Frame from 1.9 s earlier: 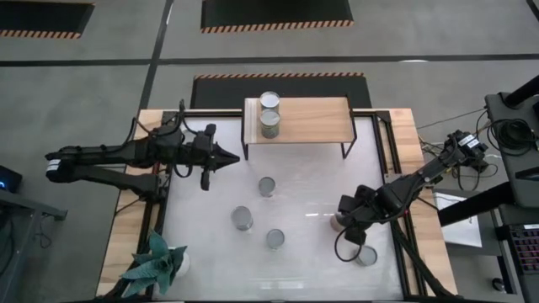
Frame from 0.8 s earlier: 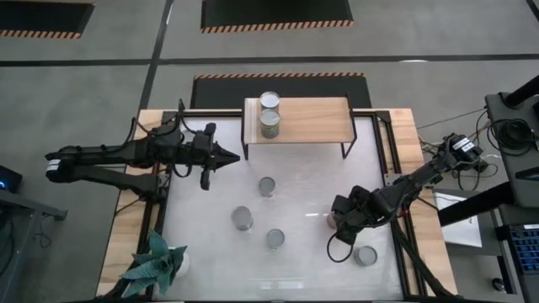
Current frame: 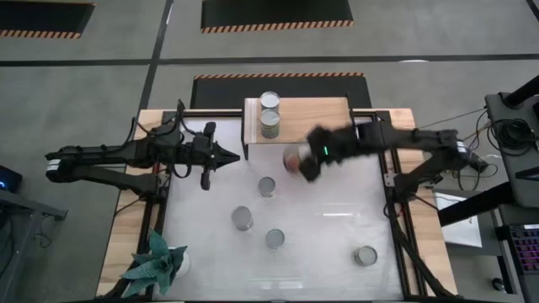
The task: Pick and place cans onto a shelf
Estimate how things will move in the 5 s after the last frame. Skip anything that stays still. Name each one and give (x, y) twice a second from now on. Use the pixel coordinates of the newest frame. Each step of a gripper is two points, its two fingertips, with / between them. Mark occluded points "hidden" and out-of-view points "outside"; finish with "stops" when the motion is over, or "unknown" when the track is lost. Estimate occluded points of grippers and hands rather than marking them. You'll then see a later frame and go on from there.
orange-labelled can: (296, 158) (302, 123) (298, 124) stops
robot's left gripper: (240, 158)/(240, 158) (240, 158)/(240, 158) (240, 158)/(240, 158) (240, 158)/(240, 158) (240, 158)/(240, 158) (245, 168)/(245, 168) (236, 200)/(236, 200) (232, 227)/(232, 227) (232, 226)/(232, 226) (231, 226)/(231, 226) (232, 216)/(232, 216)
robot's right gripper: (301, 162)/(311, 150) (302, 133)/(312, 119) (297, 130)/(307, 117) (294, 131)/(305, 117) (295, 126)/(307, 112) (295, 138)/(305, 120) (296, 198)/(297, 174) (293, 217)/(291, 200) (294, 216)/(293, 204) stops

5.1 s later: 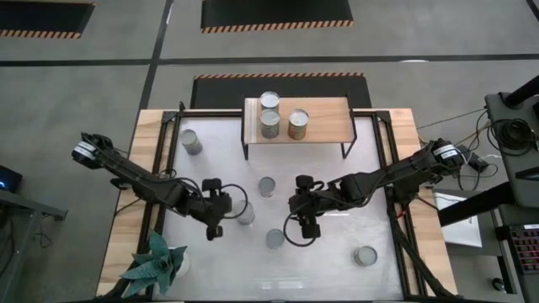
grey-labelled can: (244, 212) (244, 212) (245, 209) (245, 206) (245, 206) (245, 206) (245, 207) (247, 207) (270, 179) (306, 145) (320, 126)
robot's left gripper: (230, 211)/(230, 211) (233, 224)/(233, 224) (232, 210)/(232, 210) (230, 207)/(230, 207) (221, 165)/(221, 165) stops
robot's right gripper: (290, 217)/(289, 205) (282, 215)/(282, 203) (280, 214)/(280, 201) (266, 208)/(267, 191) (255, 208)/(254, 187) (251, 213)/(249, 193) (245, 213)/(243, 194) (245, 213)/(243, 196) (265, 192)/(265, 173) (305, 145)/(312, 128) (326, 128)/(335, 113)

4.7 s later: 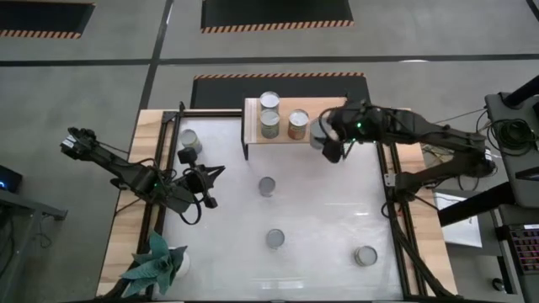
grey-labelled can: (321, 133) (319, 122) (318, 111) (314, 109) (311, 107) (311, 107) (310, 107) (305, 107) (301, 108) stops
robot's right gripper: (316, 137)/(324, 121) (324, 124)/(332, 110) (314, 112)/(320, 98) (307, 109)/(313, 95) (308, 106)/(315, 91) (318, 106)/(324, 92) (323, 103)/(326, 99) (312, 98)/(312, 97) (306, 98)/(306, 98) (304, 96)/(304, 95) (309, 92)/(310, 91)

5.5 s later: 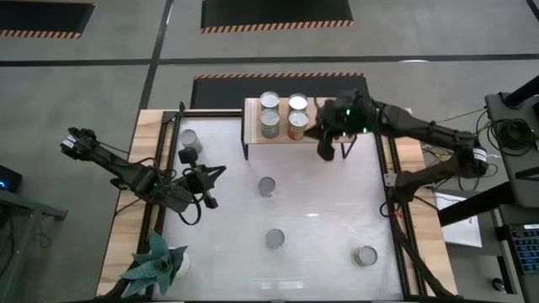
yellow and blue labelled can: (190, 142) (190, 142) (190, 142) (190, 142) hidden hidden (190, 142) (190, 142) (191, 141) hidden (260, 198)
robot's left gripper: (226, 167)/(226, 167) (226, 167)/(226, 167) (227, 168)/(227, 168) (226, 164)/(226, 164) (203, 147)/(203, 147) (197, 144)/(198, 145) (191, 138)/(198, 142) (194, 139)/(197, 141) (196, 140)/(196, 140) (195, 145)/(195, 145) (235, 194)/(235, 194)
robot's right gripper: (304, 133)/(304, 132) (305, 153)/(306, 152) (304, 184)/(304, 183) (305, 198)/(305, 197) (314, 188)/(314, 186) stops

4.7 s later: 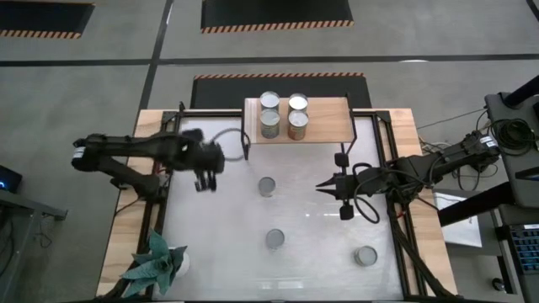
yellow and blue labelled can: hidden (260, 198) (267, 199) (269, 200) (270, 200) (269, 199) (272, 199) (277, 199) (289, 187) (317, 148) (326, 129)
robot's left gripper: (209, 160)/(209, 160) (246, 201)/(246, 201) (255, 205)/(255, 205) (257, 206)/(257, 206) (257, 207)/(257, 207) (258, 208)/(258, 208) (259, 207)/(259, 207) (259, 205)/(258, 207) (246, 196)/(243, 205) (241, 191)/(239, 201) (237, 178)/(237, 189)
robot's right gripper: (316, 189)/(316, 188) (316, 190)/(315, 188) (302, 205)/(301, 189) (280, 209)/(280, 185) (273, 214)/(270, 191) (272, 212)/(267, 191) (268, 213)/(262, 191) (269, 213)/(264, 194) (292, 198)/(288, 179) (320, 150)/(324, 133) (319, 131)/(326, 117)

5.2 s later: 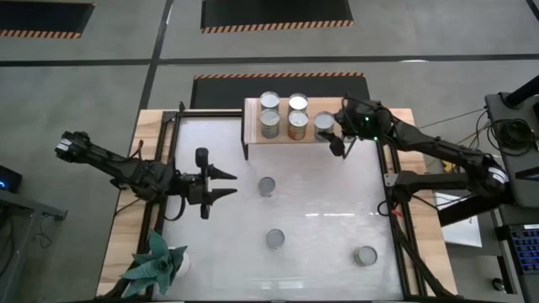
robot's right gripper: (318, 131)/(325, 117) (318, 131)/(326, 116) (320, 128)/(329, 113) (327, 117)/(336, 101) (322, 113)/(324, 109) (319, 114)/(320, 114) (322, 115)/(322, 115) (323, 111)/(323, 111) (314, 152)/(314, 152) (313, 205)/(313, 204) (306, 219)/(306, 219)

